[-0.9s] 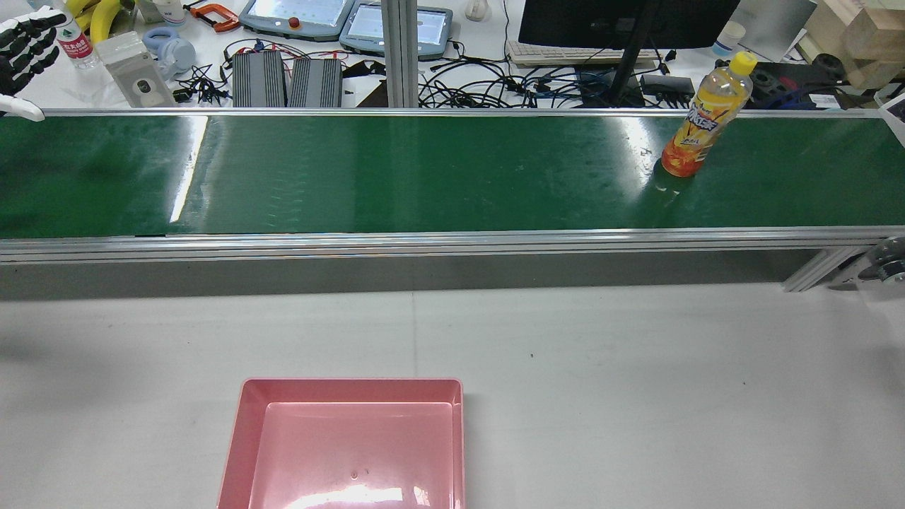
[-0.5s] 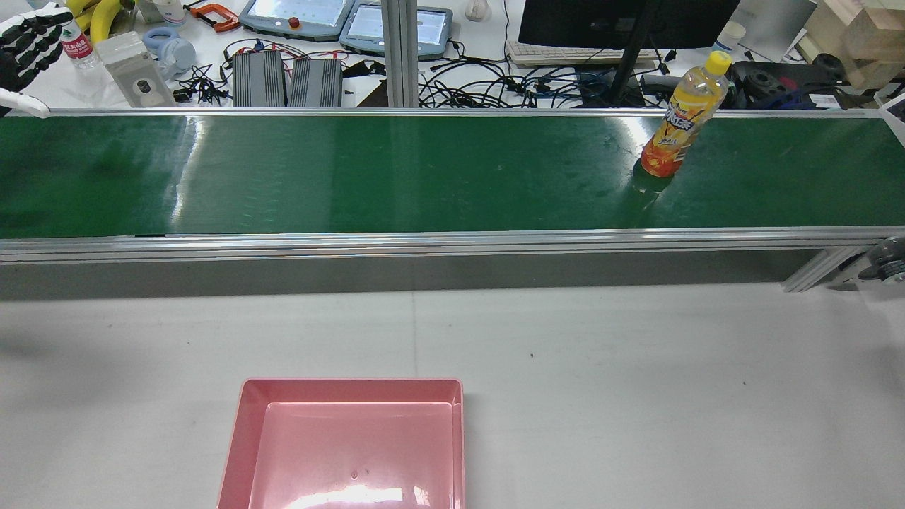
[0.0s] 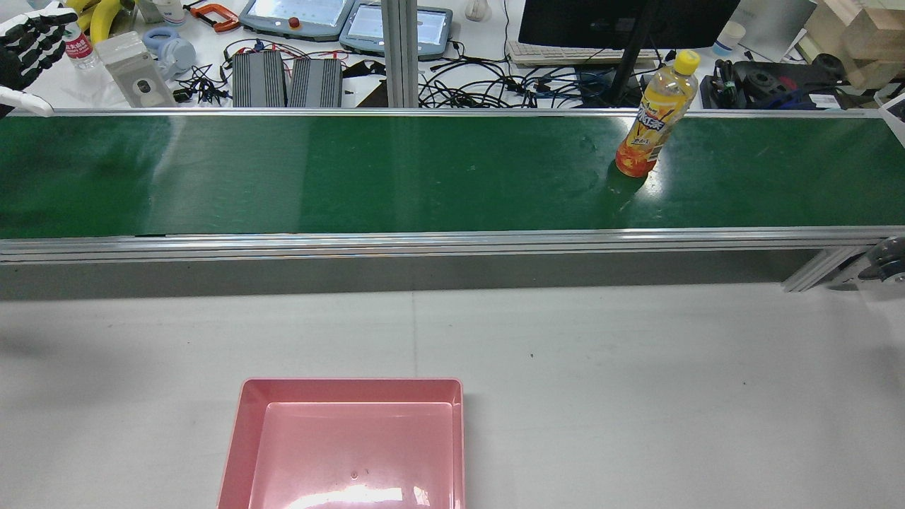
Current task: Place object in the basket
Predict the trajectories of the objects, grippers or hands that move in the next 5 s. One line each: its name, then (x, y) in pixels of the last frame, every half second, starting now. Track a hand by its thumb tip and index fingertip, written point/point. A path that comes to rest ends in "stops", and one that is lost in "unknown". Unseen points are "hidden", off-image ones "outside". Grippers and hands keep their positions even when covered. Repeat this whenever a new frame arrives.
orange drink bottle with yellow cap: (655, 116) (627, 116) (599, 116) (571, 116) (541, 115) (511, 115) (481, 115) (450, 115) (418, 114) (387, 113) (354, 113)
five-fingered robot hand: (51, 113)/(76, 16) (51, 112)/(77, 16) (51, 112)/(78, 16) (52, 112)/(78, 16) (53, 111)/(78, 15) (54, 110)/(79, 14) (54, 109)/(79, 14) (55, 109)/(81, 14) (59, 109)/(85, 15) (115, 118)/(142, 25) (175, 130)/(208, 37)

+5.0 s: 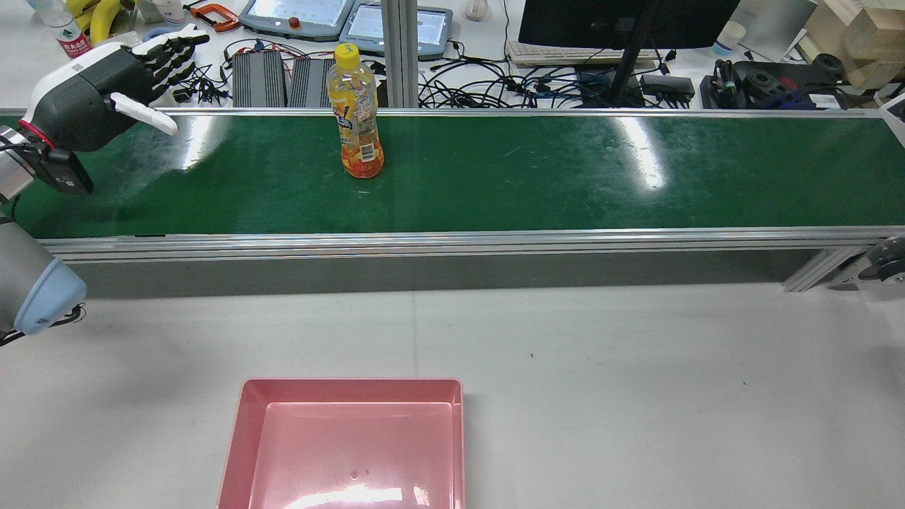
orange drink bottle with yellow cap: (355, 113) (326, 113) (294, 112) (263, 112) (243, 111) (256, 111) (286, 123) (329, 205) (371, 288) (410, 368) (385, 395)
five-fingered robot hand: (175, 130)/(208, 37) (177, 126)/(213, 26) (212, 138)/(246, 48) (234, 143)/(267, 56) (249, 141)/(281, 54) (270, 136)/(299, 71) (294, 142)/(322, 106) (333, 233)/(367, 193) (371, 324)/(411, 279) (408, 413)/(453, 364) (398, 460)/(430, 392)

